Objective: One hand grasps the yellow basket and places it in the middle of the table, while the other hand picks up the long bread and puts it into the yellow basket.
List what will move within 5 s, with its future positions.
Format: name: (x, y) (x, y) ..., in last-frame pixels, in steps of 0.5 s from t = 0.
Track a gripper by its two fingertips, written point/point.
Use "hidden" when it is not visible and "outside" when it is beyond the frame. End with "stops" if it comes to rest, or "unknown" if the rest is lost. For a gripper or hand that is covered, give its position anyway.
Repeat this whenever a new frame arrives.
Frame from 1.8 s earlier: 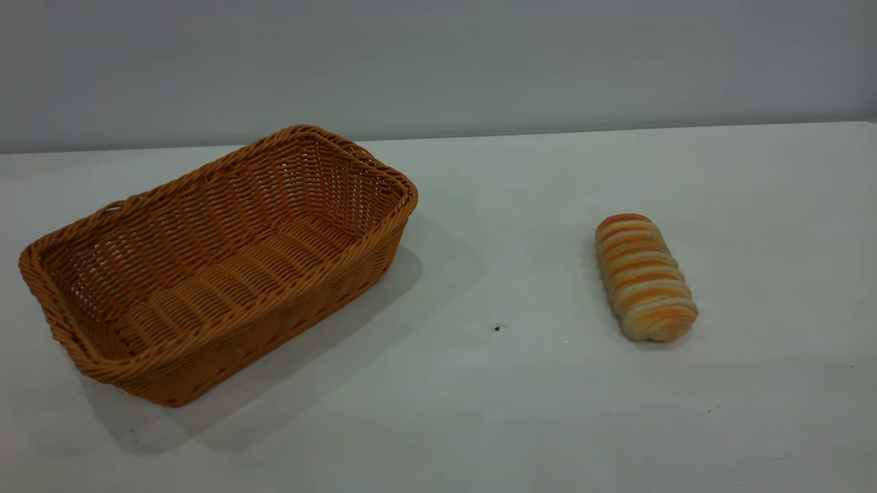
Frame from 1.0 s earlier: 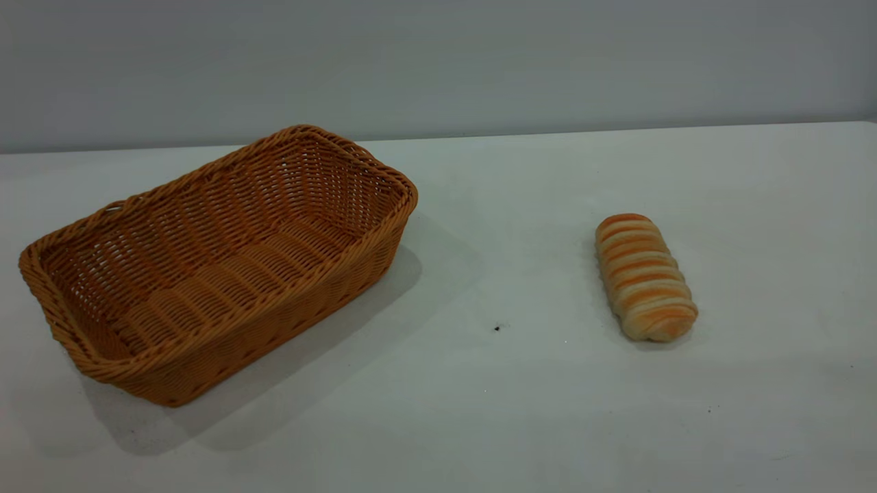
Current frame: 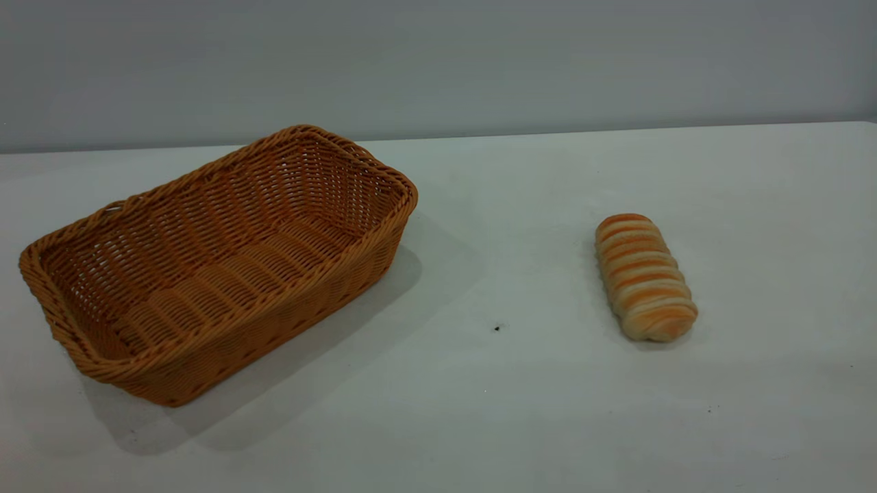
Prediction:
woven wicker basket: (219, 263) (219, 263) (219, 263) (219, 263) (232, 258) (246, 252) (259, 247) (289, 277) (297, 297) (289, 302) (285, 305)
robot's left gripper: outside outside outside outside/(25, 259) (32, 353)/(98, 314) (91, 358)/(114, 344) (101, 313)/(113, 309) (136, 301)/(150, 302) (136, 313)/(150, 314) (92, 311)/(141, 315) outside/(48, 164)

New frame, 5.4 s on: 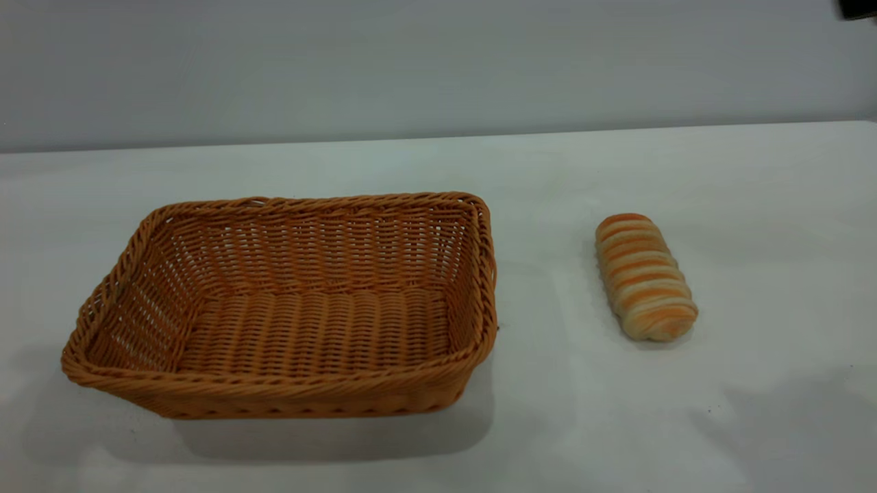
long striped bread: (645, 277) (645, 277) (645, 276) (640, 207) (513, 161) (386, 214) (401, 309) (380, 318) stops
robot's right gripper: outside (639, 154)/(673, 146) (641, 274)/(674, 265) (651, 261)/(653, 260) (518, 115)/(521, 115) (362, 156)/(388, 153) (505, 124)/(542, 125) outside outside outside outside

